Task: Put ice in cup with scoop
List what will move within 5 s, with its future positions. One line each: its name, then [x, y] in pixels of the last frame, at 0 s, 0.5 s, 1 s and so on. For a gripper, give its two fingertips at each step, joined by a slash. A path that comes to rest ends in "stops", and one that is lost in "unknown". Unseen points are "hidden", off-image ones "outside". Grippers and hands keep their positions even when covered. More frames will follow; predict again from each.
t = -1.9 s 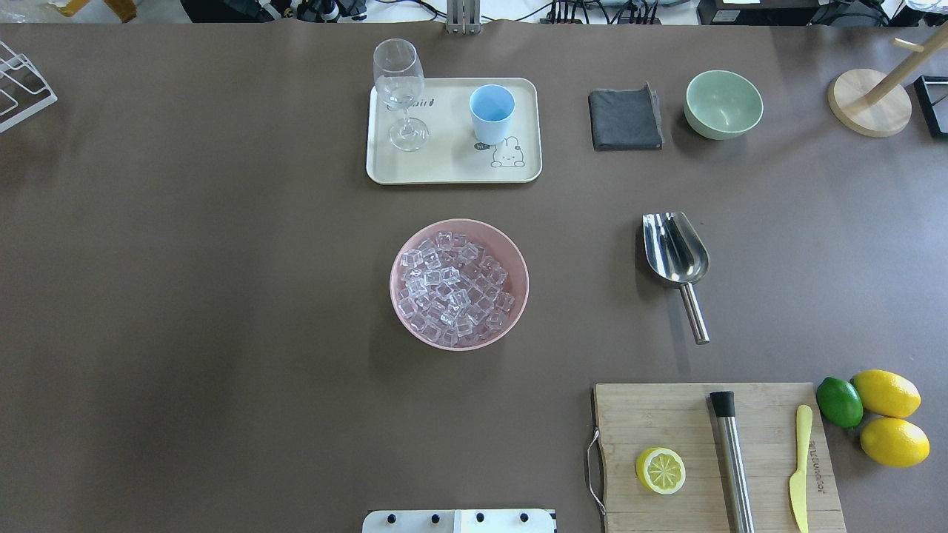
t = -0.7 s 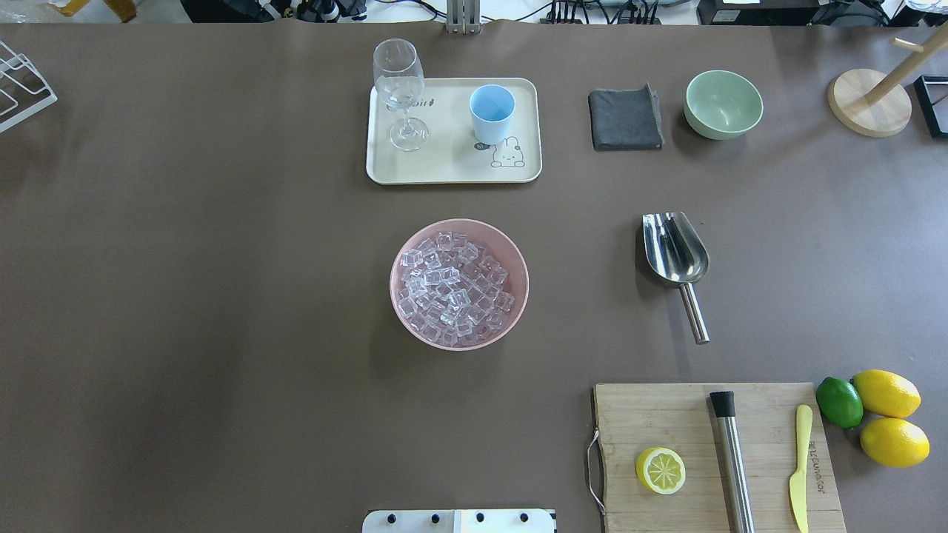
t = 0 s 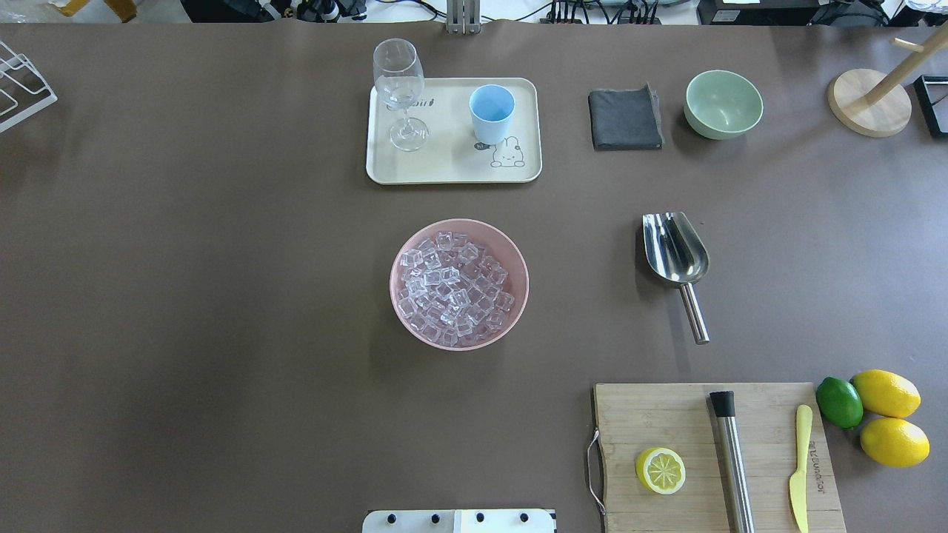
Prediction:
robot's left gripper: outside outside/[22, 214] [103, 218]/[120, 261] [201, 220]/[205, 269] [236, 200]/[233, 255] [282, 212]/[275, 265] [311, 225]/[305, 277] [341, 238]/[338, 290] [370, 258]/[365, 310] [376, 264]/[371, 315] [378, 265]/[375, 316]
robot's right gripper: outside [943, 188]/outside [765, 205]/[826, 208] [696, 263]/[755, 259] [682, 294]/[737, 288] [673, 306]/[724, 301] [669, 311]/[714, 308] [666, 318]/[707, 314] [670, 321]/[706, 318] [684, 324]/[697, 322] [691, 330]/[704, 327]

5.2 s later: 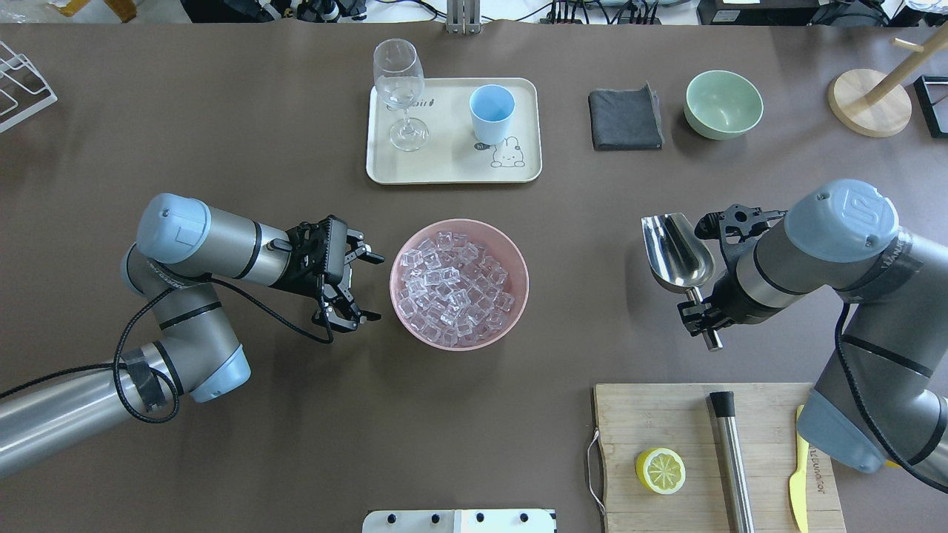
metal scoop: [681, 266] [680, 253] [679, 239] [677, 225] [650, 201] [631, 197] [613, 216] [605, 240] [596, 257] [591, 270] [600, 277]
robot's right gripper: [703, 329]/[715, 325] [724, 312]/[735, 305] [738, 290]/[748, 282] [742, 261]/[748, 249] [724, 234]/[728, 221] [711, 217]/[714, 203] [694, 233]/[695, 219] [688, 250]/[689, 235] [675, 267]/[676, 253] [651, 282]/[653, 267] [686, 291]/[688, 275]

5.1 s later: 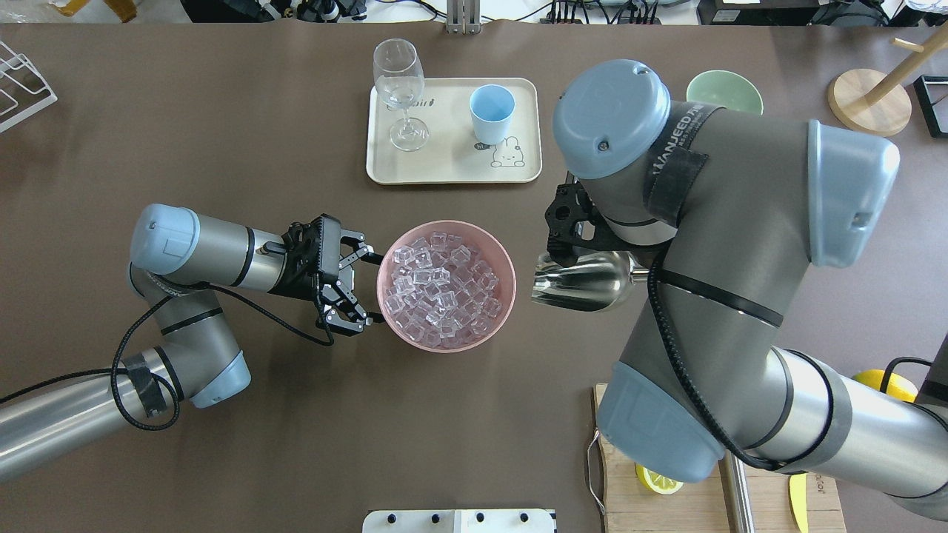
metal scoop: [601, 278] [545, 251] [535, 250] [527, 260] [516, 265] [509, 271] [505, 276] [505, 276] [504, 280] [500, 289] [487, 285]
robot's right gripper: [687, 291]/[688, 275] [620, 269]/[622, 253] [602, 269]/[605, 254] [593, 281]/[597, 267] [570, 281]/[575, 268] [557, 291]/[563, 277] [568, 303]/[574, 288] [574, 301]/[579, 287] [569, 303]/[574, 290] [564, 317]/[570, 304] [549, 315]/[554, 302]

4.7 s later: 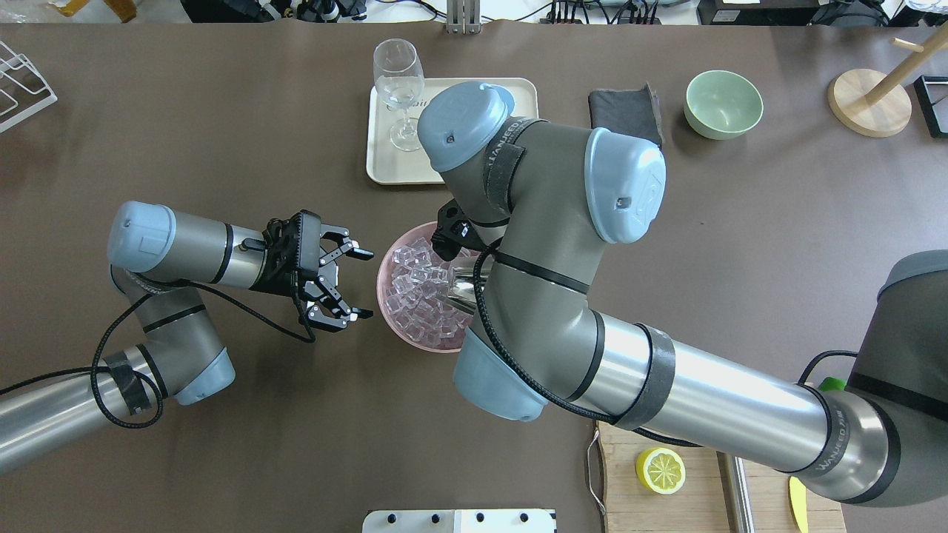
metal scoop: [493, 287] [484, 284] [476, 281] [474, 281] [468, 279] [457, 275] [451, 271] [453, 269] [458, 268] [459, 267] [454, 261]
pink bowl of ice: [446, 286] [442, 281] [438, 277] [437, 276] [433, 274] [428, 266] [430, 252] stops
clear ice cube: [440, 278] [432, 274] [425, 271] [424, 270] [419, 268] [412, 264] [408, 259] [409, 257] [411, 256] [410, 255] [403, 248]
robot's right gripper: [560, 318]/[566, 305] [543, 313]/[549, 300] [534, 309]/[540, 297] [528, 308]/[534, 295] [521, 306]/[527, 293] [511, 303]/[517, 291] [505, 300]/[510, 287] [513, 293]/[518, 280] [522, 292]/[527, 278] stops

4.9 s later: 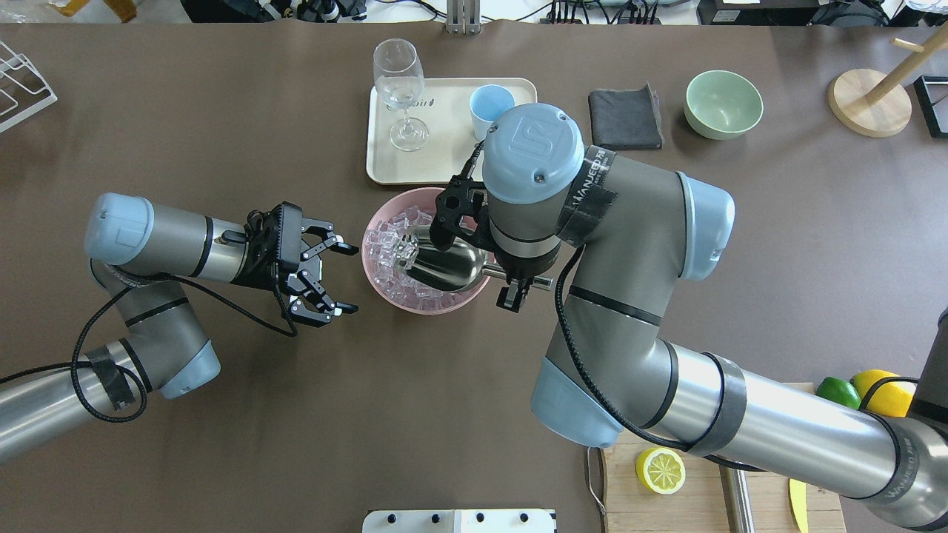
metal scoop: [455, 262] [448, 257] [421, 228] [397, 198] [411, 191] [442, 187] [536, 167] [619, 143] [596, 132] [572, 122] [556, 121]
clear ice cube: [404, 249] [388, 242] [356, 211] [350, 190] [404, 201] [461, 211] [547, 190] [625, 158] [599, 145] [575, 133] hidden
robot's left gripper: [353, 256]/[351, 308] [353, 255]/[351, 308] [347, 253]/[346, 305] [312, 236]/[310, 288] [238, 240]/[242, 292] [111, 227]/[131, 272] outside outside outside stops
robot's right gripper: [519, 289]/[524, 276] [525, 291]/[529, 277] [503, 273]/[507, 258] [472, 245]/[478, 230] [464, 238]/[472, 224] [511, 248]/[519, 235] [614, 231]/[623, 222] [659, 203]/[669, 195] [636, 180]/[646, 172] [604, 161]/[613, 153] [593, 154]/[603, 146]

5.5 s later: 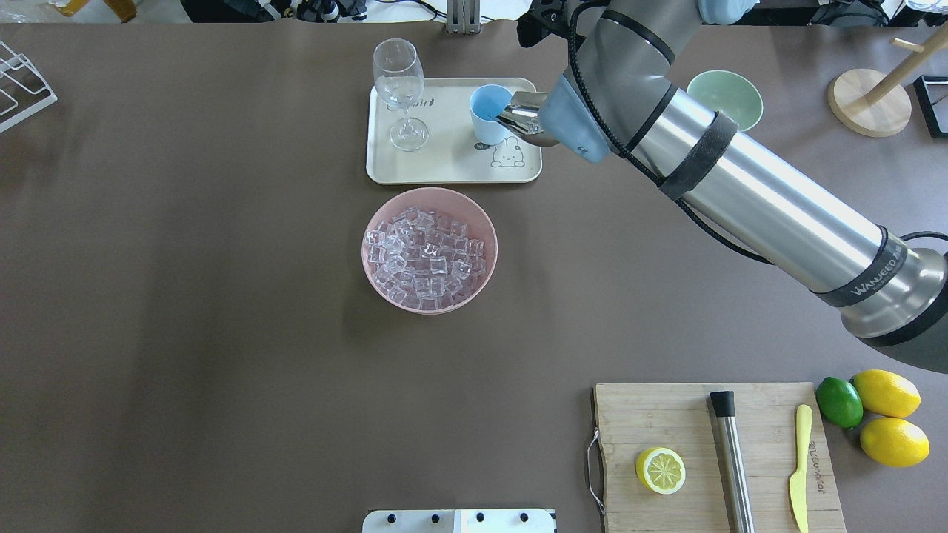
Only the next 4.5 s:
metal scoop: [542, 121] [540, 124] [538, 126] [558, 136] [625, 163] [692, 191] [704, 213] [687, 233] [675, 247] [676, 251]
robot's right gripper: [591, 154]/[601, 145] [586, 150]/[596, 142] [587, 153]/[596, 145] [591, 158]/[600, 150] [671, 214]/[681, 205] [717, 253]/[732, 250] [728, 259]/[743, 262] [695, 282]/[708, 283] [674, 306]/[688, 306] [678, 311]/[691, 311]

